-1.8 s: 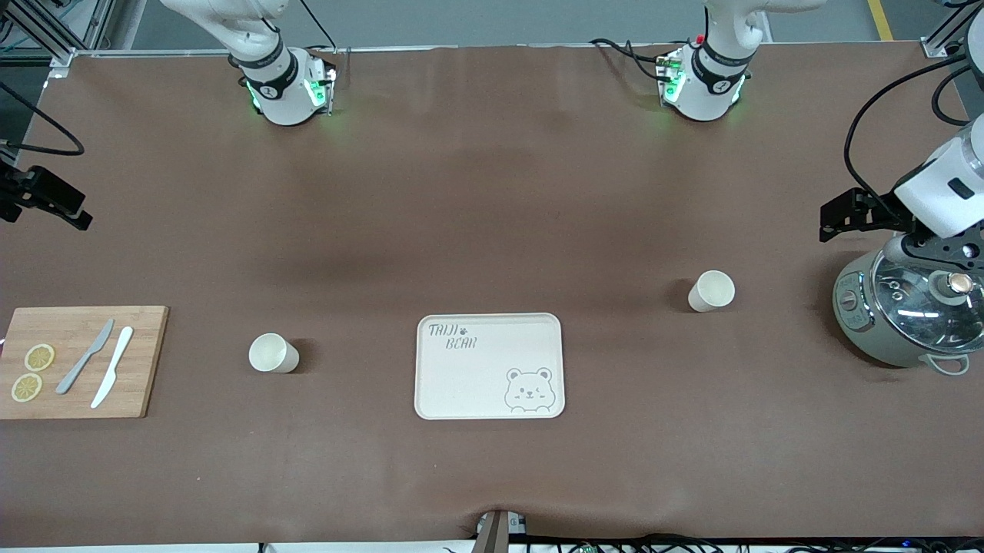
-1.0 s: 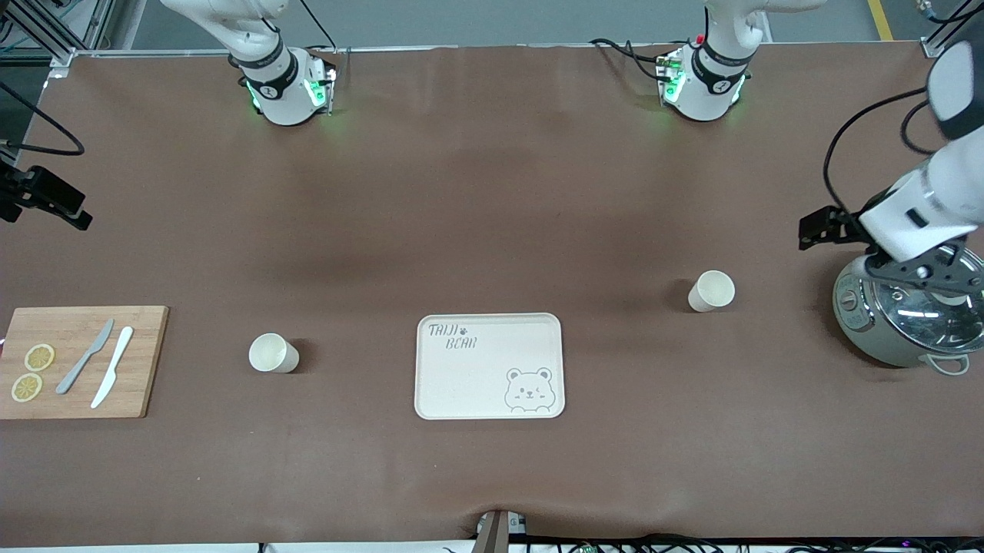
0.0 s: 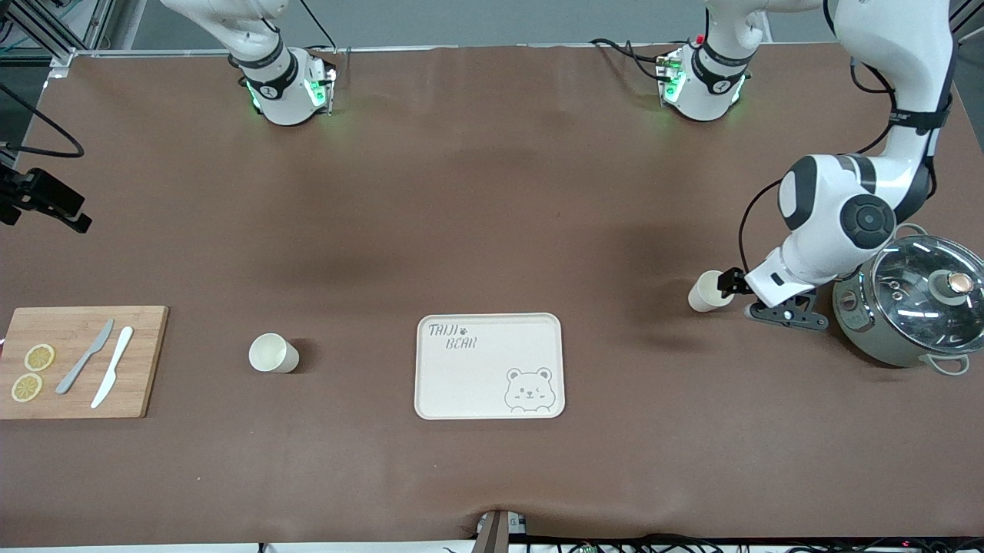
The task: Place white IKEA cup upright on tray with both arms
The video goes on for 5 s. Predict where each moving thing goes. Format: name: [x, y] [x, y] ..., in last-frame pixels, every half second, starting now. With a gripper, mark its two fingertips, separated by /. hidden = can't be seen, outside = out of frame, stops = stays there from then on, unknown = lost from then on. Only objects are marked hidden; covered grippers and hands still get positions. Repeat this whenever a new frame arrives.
white cup: [712, 290] [712, 290] [712, 293] [711, 302] [666, 328] [596, 343] [540, 352] [520, 354] stops
robot's left gripper: [723, 295]/[768, 304] [711, 291]/[752, 300] [712, 297]/[740, 303] [721, 308]/[723, 309] [680, 331]/[682, 331] [609, 345]/[611, 345] [543, 353]/[544, 353] [529, 353]/[531, 353] [519, 360]/[543, 351] [533, 348]/[577, 332] [693, 340]/[751, 340]
robot's right gripper: [21, 220]/[85, 227] [21, 233]/[86, 239] [86, 283]/[148, 280] [160, 344]/[214, 340] [176, 367]/[224, 365] [186, 373]/[233, 368] [204, 367]/[249, 361] [213, 363]/[257, 355] [223, 360]/[265, 351] stops

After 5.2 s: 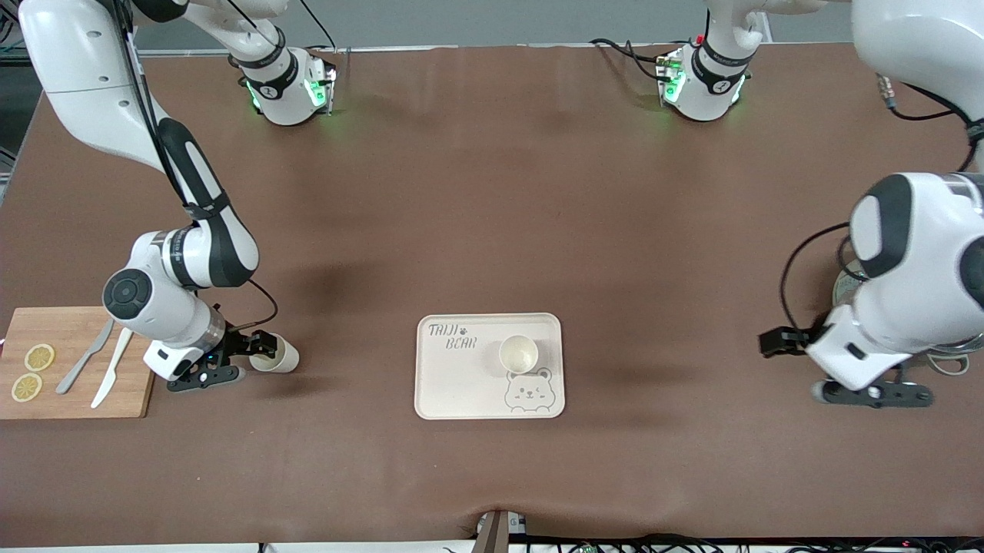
white cup: [274, 353] [274, 353] [274, 353] [272, 356] [270, 359] [310, 357] [365, 353] [396, 353] [420, 354] [444, 355] [450, 356]
robot's left gripper: [768, 353]/[825, 355] [842, 298]/[907, 300] [856, 214]/[925, 218] [825, 228]/[888, 235] [819, 228]/[881, 234] [834, 234]/[897, 241] [834, 248]/[898, 256] [828, 255]/[892, 265] [825, 271]/[888, 280] stops
robot's right gripper: [230, 364]/[272, 355] [231, 366]/[272, 357] [240, 366]/[269, 360] [255, 365]/[258, 365] [255, 366]/[257, 366] [273, 365]/[275, 365] [343, 357]/[345, 357] [404, 352]/[406, 353] [425, 357]/[427, 357] [434, 358]/[436, 358] [437, 358]/[439, 358]

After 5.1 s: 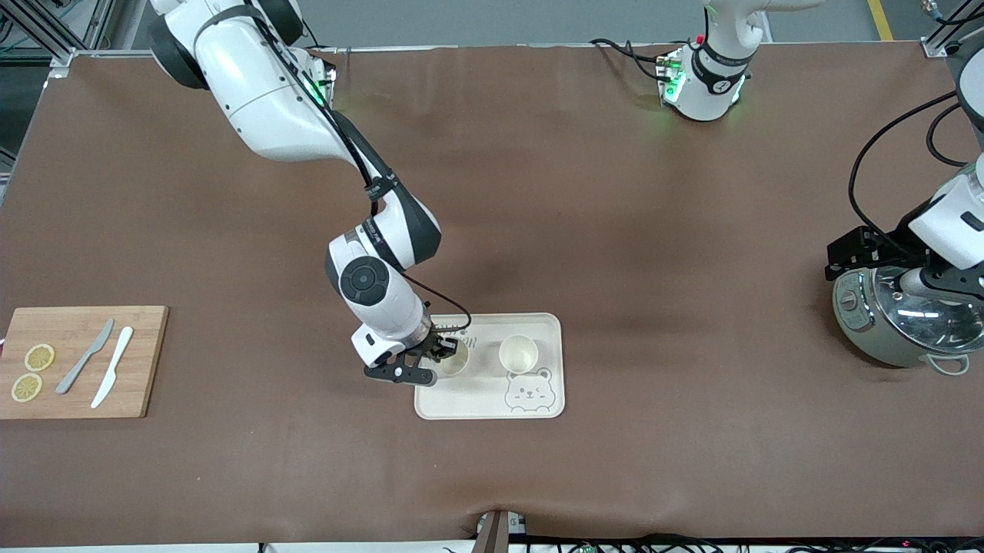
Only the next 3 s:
robot's right gripper: [437, 358]/[439, 358] [438, 358]/[440, 358] [423, 359]/[453, 362] [398, 349]/[443, 354] [333, 285]/[386, 292] [151, 239]/[213, 239] outside/[56, 219]

